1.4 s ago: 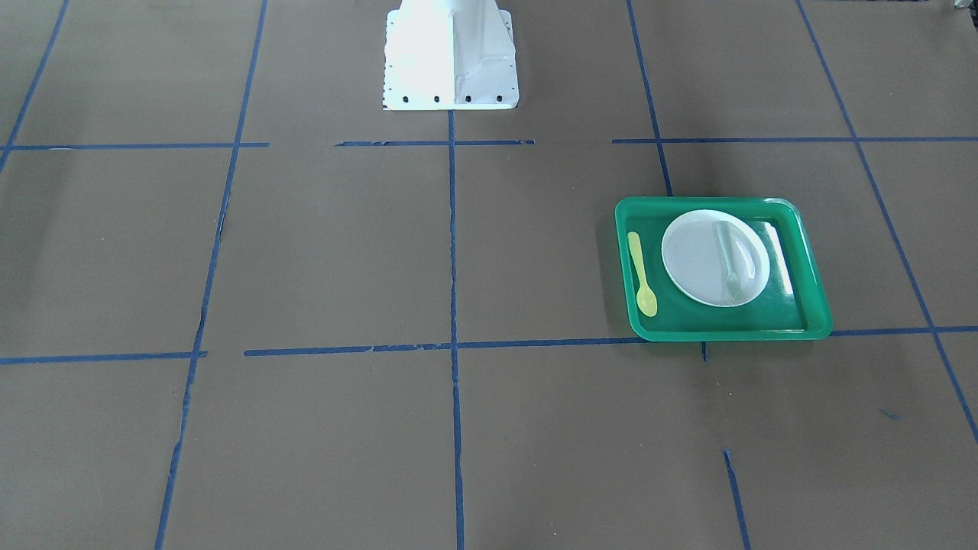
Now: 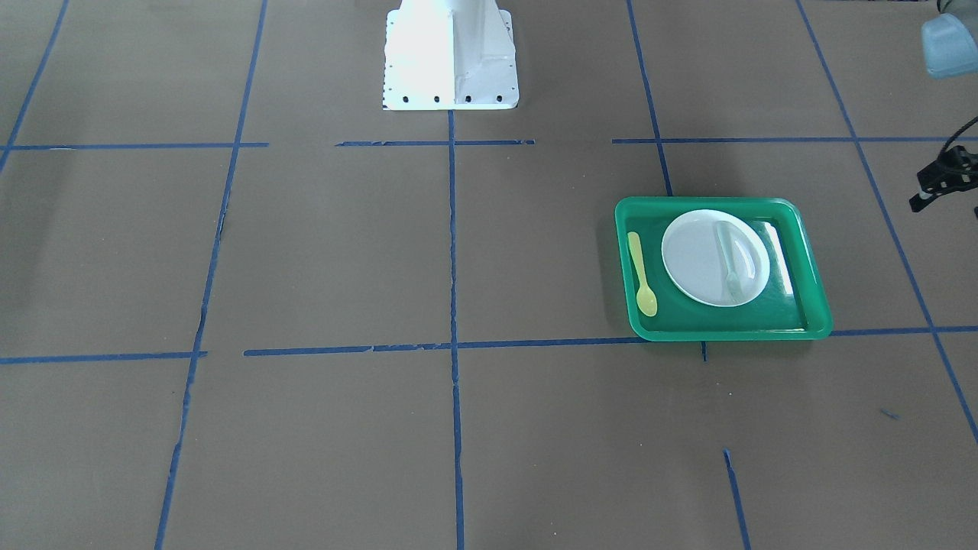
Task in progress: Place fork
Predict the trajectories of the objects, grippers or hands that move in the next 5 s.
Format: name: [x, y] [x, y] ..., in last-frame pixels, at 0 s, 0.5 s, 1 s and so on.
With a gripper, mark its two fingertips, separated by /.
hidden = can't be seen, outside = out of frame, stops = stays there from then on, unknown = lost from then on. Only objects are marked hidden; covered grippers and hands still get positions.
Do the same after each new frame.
robot's left gripper: [974, 215]/[916, 207] [859, 227]/[806, 225] [784, 252]/[735, 252] [759, 257]/[713, 257] [750, 260]/[707, 260] [747, 261]/[709, 260] [745, 261]/[710, 261] [739, 262]/[714, 262] [729, 262]/[720, 261] [726, 254]/[718, 254] [751, 249]/[743, 248]

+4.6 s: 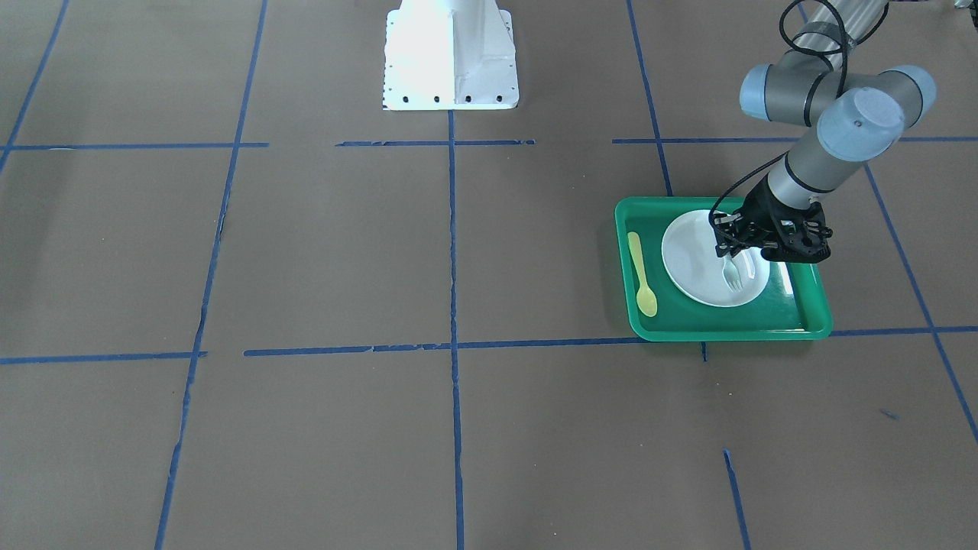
pale translucent plastic fork: [727, 255] [752, 256] [776, 256] [784, 260] stops
robot's left gripper: [728, 252]/[720, 252] [761, 250]/[752, 249] [786, 250]/[778, 250] [787, 253]/[779, 253] [805, 252]/[764, 250] [855, 257]/[801, 248] outside/[920, 238] outside outside stops

